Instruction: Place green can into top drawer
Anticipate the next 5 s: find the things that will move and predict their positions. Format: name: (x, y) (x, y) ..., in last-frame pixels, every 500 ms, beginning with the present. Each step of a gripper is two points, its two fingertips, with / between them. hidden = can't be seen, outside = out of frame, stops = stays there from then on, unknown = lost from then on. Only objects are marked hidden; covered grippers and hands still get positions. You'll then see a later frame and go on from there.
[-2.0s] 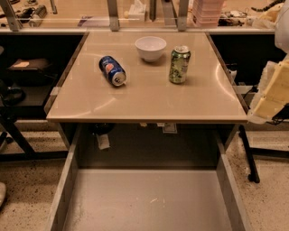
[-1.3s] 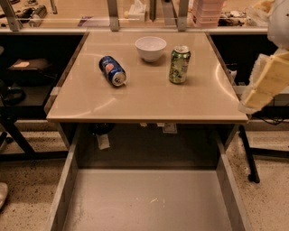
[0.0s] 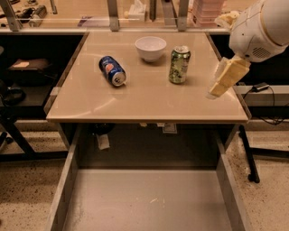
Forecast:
robot gripper with yellow fingers: (210, 96)/(217, 21) (200, 93)/(213, 30) (190, 91)/(209, 39) (185, 91)/(206, 45) (180, 90)/(200, 52) (174, 85)/(193, 54) (169, 78)/(186, 48) (168, 76)/(184, 49) (167, 70)/(176, 55) (167, 67)/(174, 56) (165, 65)/(172, 53)

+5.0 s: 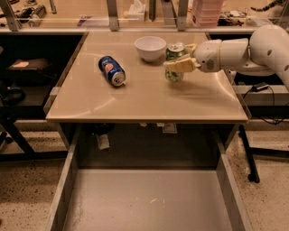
green can: (175, 62) (182, 68) (192, 86) (200, 118) (195, 146) (186, 161) (179, 166) (173, 170) (166, 174) (162, 176) (162, 176)
robot gripper with yellow fingers: (165, 65)/(172, 53) (171, 73)/(179, 56) (180, 94)/(188, 72) (186, 128)/(196, 103) (181, 157)/(191, 131) (173, 171)/(181, 146) (168, 176)/(175, 151) (162, 180)/(169, 156) (156, 183)/(163, 160) (152, 186)/(159, 163) (152, 186)/(159, 163)

